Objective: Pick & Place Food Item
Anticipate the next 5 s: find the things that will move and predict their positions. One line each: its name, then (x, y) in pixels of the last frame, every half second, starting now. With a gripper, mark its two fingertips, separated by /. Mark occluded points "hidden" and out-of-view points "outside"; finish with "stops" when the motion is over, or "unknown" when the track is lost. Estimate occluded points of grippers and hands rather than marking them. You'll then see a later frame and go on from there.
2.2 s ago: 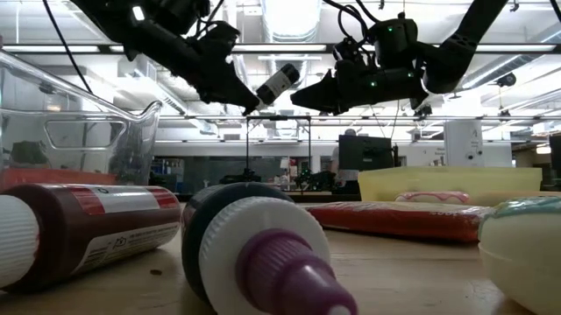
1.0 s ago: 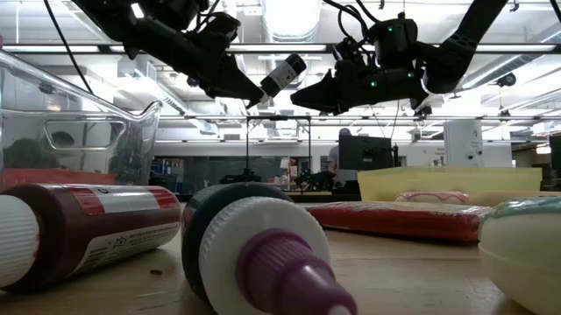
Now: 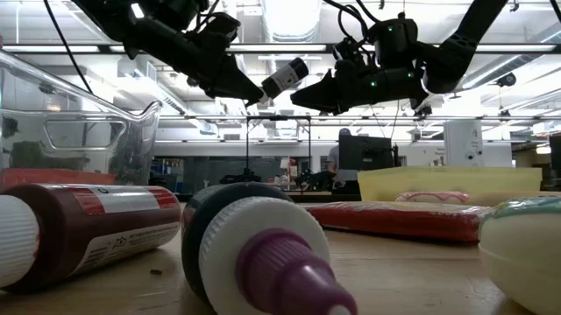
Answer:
black-capped food coloring bottle: (282, 80) (283, 82) (283, 83) (283, 84) (283, 86) (284, 89) (284, 91) (283, 94) (286, 95) (301, 100) (316, 105)
robot's left gripper: (260, 98)/(262, 96) (260, 98)/(262, 96) (260, 98)/(262, 96) (260, 99)/(261, 97) (259, 100)/(260, 98) (259, 100)/(260, 99) (259, 100)/(260, 98) (261, 97)/(264, 91) (259, 99)/(265, 90) (259, 98)/(265, 90) (253, 83)/(258, 74)
robot's right gripper: (289, 98)/(291, 102) (288, 95)/(290, 100) (289, 97)/(290, 104) (285, 87)/(286, 91) (280, 78)/(282, 83) (281, 83)/(282, 86) (281, 84)/(282, 86) (281, 86)/(282, 89) (281, 86)/(282, 89) (281, 85)/(282, 88) (293, 103)/(295, 106)

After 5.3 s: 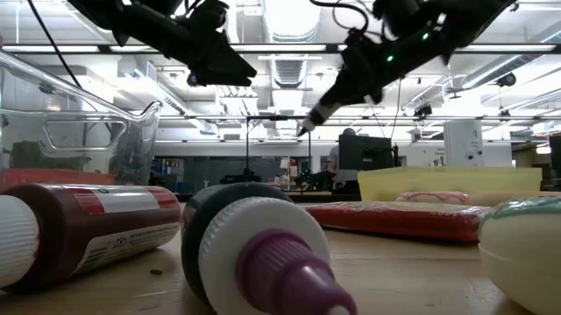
black-capped food coloring bottle: (325, 108) (389, 117) (418, 134) hidden hidden hidden hidden hidden hidden hidden hidden
robot's left gripper: (251, 84)/(255, 75) (238, 88)/(248, 88) (231, 88)/(243, 91) (231, 89)/(243, 90) (231, 89)/(243, 90) (231, 89)/(243, 90) (230, 90)/(243, 92) (215, 110)/(226, 114) (222, 94)/(233, 98) (220, 95)/(230, 98) (224, 66)/(232, 64)
robot's right gripper: (322, 102)/(327, 105) (385, 112)/(392, 114) (412, 130)/(422, 128) (431, 166)/(442, 161) (427, 174)/(441, 166) (423, 175)/(443, 164) (420, 171)/(439, 162) (405, 172)/(417, 168) (364, 121)/(373, 134) (346, 5)/(352, 40) outside/(370, 22)

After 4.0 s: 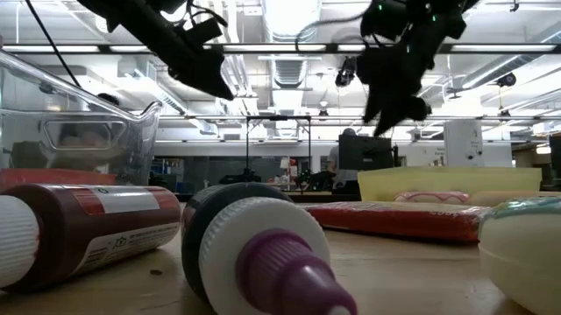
purple-capped food coloring bottle: (259, 251) (259, 251) (259, 251) (259, 251) (259, 251) (259, 251) (259, 251) (259, 251) (259, 251) (271, 249) (286, 247)
robot's left gripper: (222, 94)/(233, 98) (220, 95)/(230, 98) (224, 66)/(232, 64) (208, 24)/(214, 16) (208, 24)/(213, 16) (209, 28)/(215, 21) stops
robot's right gripper: (364, 121)/(373, 134) (346, 5)/(352, 40) outside/(370, 22) (362, 20)/(380, 55) (345, 37)/(363, 72) (292, 66)/(323, 99) (262, 99)/(315, 125) (216, 119)/(289, 146) (195, 156)/(278, 179) (203, 228)/(288, 237) (217, 232)/(278, 238)

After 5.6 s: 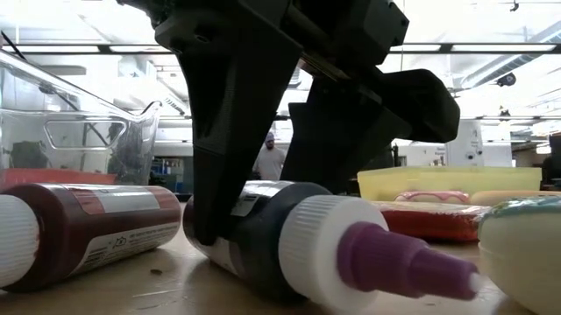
purple-capped food coloring bottle: (305, 245) (310, 128) (316, 11) (366, 5) (395, 73) hidden hidden hidden hidden hidden hidden
robot's right gripper: (215, 229)/(273, 236) (229, 139)/(275, 152) (287, 13)/(311, 30) (344, 11)/(361, 18) (382, 78)/(395, 78) (395, 137)/(407, 139) (394, 165)/(407, 166) (393, 177)/(409, 177) (389, 173)/(408, 174) (347, 126)/(362, 134) (315, 84)/(329, 106)

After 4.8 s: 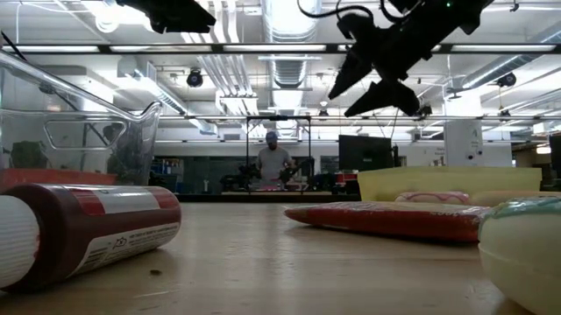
red food coloring bottle: (81, 233) (81, 233) (81, 233) (81, 233) (81, 233) (81, 233) (81, 233) (65, 232) (72, 232) (92, 234) (95, 234)
robot's right gripper: (329, 99)/(345, 115) (297, 86)/(311, 112) (262, 89)/(271, 117) (203, 56)/(200, 70) (134, 76)/(127, 84) (147, 120)/(132, 115) (136, 181)/(126, 162) (121, 216)/(114, 187) (129, 215)/(123, 194) (185, 238)/(169, 218) (182, 231)/(167, 213)

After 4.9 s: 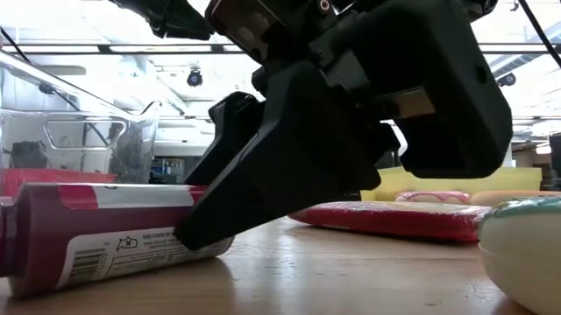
red food coloring bottle: (95, 234) (92, 234) (81, 233) (83, 232) (120, 202) (244, 95) (372, 87) (428, 102) (444, 130) (445, 161) hidden
robot's right gripper: (184, 234)/(168, 215) (180, 227)/(167, 212) (180, 226)/(169, 213) (180, 225)/(169, 214) (197, 180)/(185, 179) (289, 76)/(293, 89) (396, 80)/(410, 82) (432, 89)/(449, 87) (449, 127)/(467, 124) (444, 155)/(461, 153) (444, 175)/(460, 171)

